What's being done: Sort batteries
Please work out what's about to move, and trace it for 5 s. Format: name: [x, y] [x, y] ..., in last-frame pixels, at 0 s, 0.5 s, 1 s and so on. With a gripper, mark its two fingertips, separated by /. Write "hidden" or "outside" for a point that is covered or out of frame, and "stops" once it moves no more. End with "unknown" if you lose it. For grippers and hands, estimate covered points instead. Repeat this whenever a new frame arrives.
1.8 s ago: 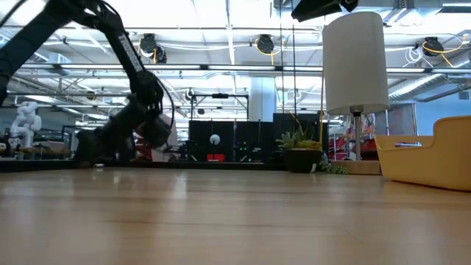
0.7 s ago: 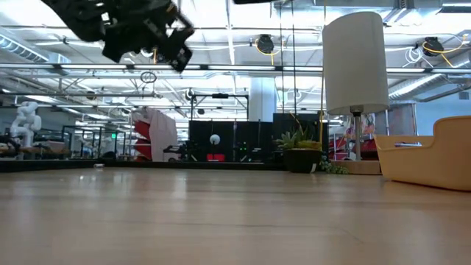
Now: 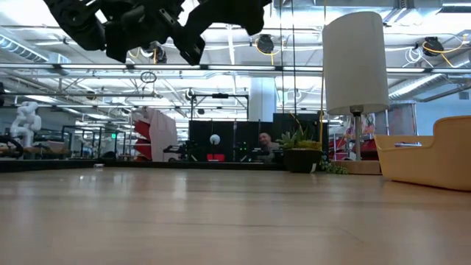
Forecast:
black and copper battery: hidden hidden hidden [332, 24] [367, 12] [438, 11] hidden hidden hidden hidden hidden
robot's left gripper: [216, 15]/outside [217, 17]/outside [217, 16]/outside [203, 40]/[180, 10] [181, 42]/[148, 6] outside outside [142, 13]/outside [135, 35]/[127, 19] [120, 88]/[134, 81] [109, 125]/[121, 127]
robot's right gripper: [194, 14]/outside [199, 6]/[201, 1] outside [312, 19]/[312, 20] [360, 22]/[359, 25] outside/[444, 2] outside outside [446, 59]/[431, 78] [208, 52]/[215, 59] [199, 56]/[207, 60]

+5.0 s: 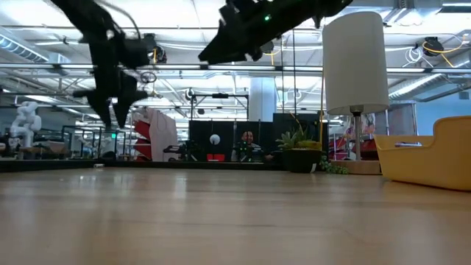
small silver battery: [99, 166] [99, 166] [99, 166] [99, 166] [102, 166] hidden [294, 172] hidden hidden hidden hidden
robot's left gripper: [109, 125]/[121, 127] [112, 148]/[124, 151] [95, 156]/[103, 160] [96, 168]/[102, 170] [102, 166]/[103, 166] [154, 118]/[154, 118] [161, 114]/[161, 114] [185, 72]/[185, 71] [185, 78]/[185, 77] [191, 88]/[190, 88] [200, 92]/[200, 91]
robot's right gripper: [199, 56]/[207, 60] [217, 65]/[223, 68] [219, 67]/[225, 71] [227, 77]/[232, 79] [224, 73]/[228, 75] [226, 75]/[231, 76] [267, 97]/[275, 98] [328, 131]/[340, 126] [367, 142]/[381, 133] [366, 146]/[380, 137] [363, 139]/[377, 132]

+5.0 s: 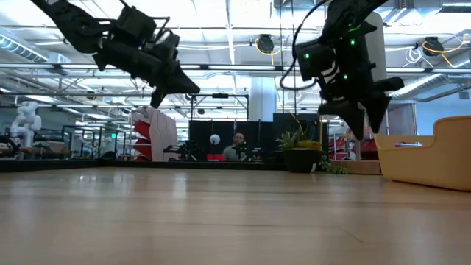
robot's left gripper: [200, 92]/[200, 91] [195, 109]/[195, 109] [193, 111]/[194, 110] [196, 106]/[196, 106] [196, 106]/[196, 106] [197, 104]/[197, 103] [195, 105]/[196, 104] [194, 108]/[194, 108] stops
robot's right gripper: [363, 139]/[377, 132] [359, 130]/[372, 127] [397, 145]/[420, 142] [417, 159]/[443, 153] [432, 174]/[456, 167] [452, 180]/[466, 175] [429, 169]/[443, 166] [449, 178]/[463, 175] [430, 169]/[444, 167] [445, 173]/[459, 169] [454, 179]/[467, 174]

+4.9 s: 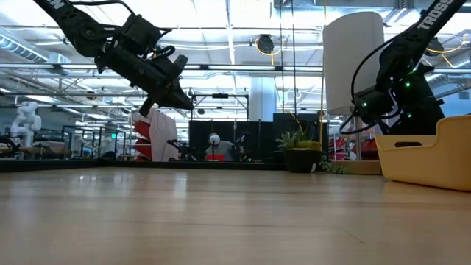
yellow plastic basket: [429, 156] [429, 156] [429, 156] [429, 156] [429, 141] [429, 149] [428, 155] stops
robot's right gripper: [452, 178]/[466, 173] [446, 183]/[458, 179] [427, 178]/[439, 175] [436, 164]/[449, 162] [443, 172]/[454, 169] [442, 172]/[453, 170] [426, 162]/[439, 161] [439, 172]/[449, 169] [449, 184]/[457, 181] [441, 183]/[442, 182] [365, 159]/[366, 159]

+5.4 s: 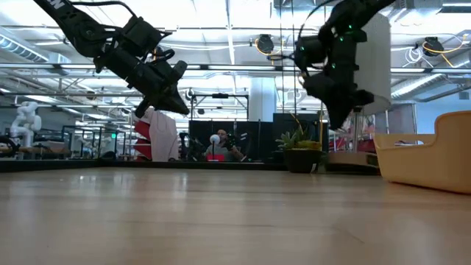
table lamp with white shade: [359, 86] [376, 83] [386, 89] [401, 101] [409, 141] stops
robot's right gripper: [336, 130]/[336, 131] [319, 113]/[319, 113] [329, 135]/[329, 135] [329, 152]/[329, 152] [327, 151]/[328, 151] [328, 151]/[328, 151] [328, 151]/[328, 151] [328, 150]/[328, 150] [329, 148]/[329, 148] [327, 148]/[327, 148] [309, 113]/[310, 113]

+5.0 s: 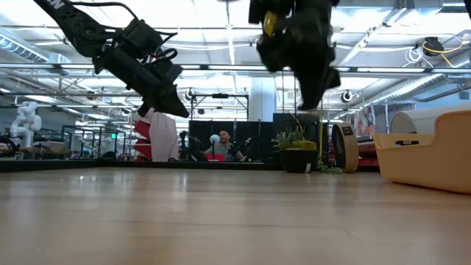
robot's left gripper: [188, 117]/[189, 116] [191, 115]/[191, 115] [198, 104]/[199, 103] [213, 81]/[214, 77] [229, 44]/[234, 28] [291, 36]/[296, 23] [318, 66]/[322, 57] [271, 36]/[274, 29] [253, 56]/[255, 50] [237, 63]/[239, 56] [220, 48]/[221, 41]
robot's right gripper: [309, 113]/[310, 113] outside outside outside outside outside outside outside/[374, 6] [334, 9]/[343, 13] [342, 80]/[343, 79] [356, 108]/[353, 108]

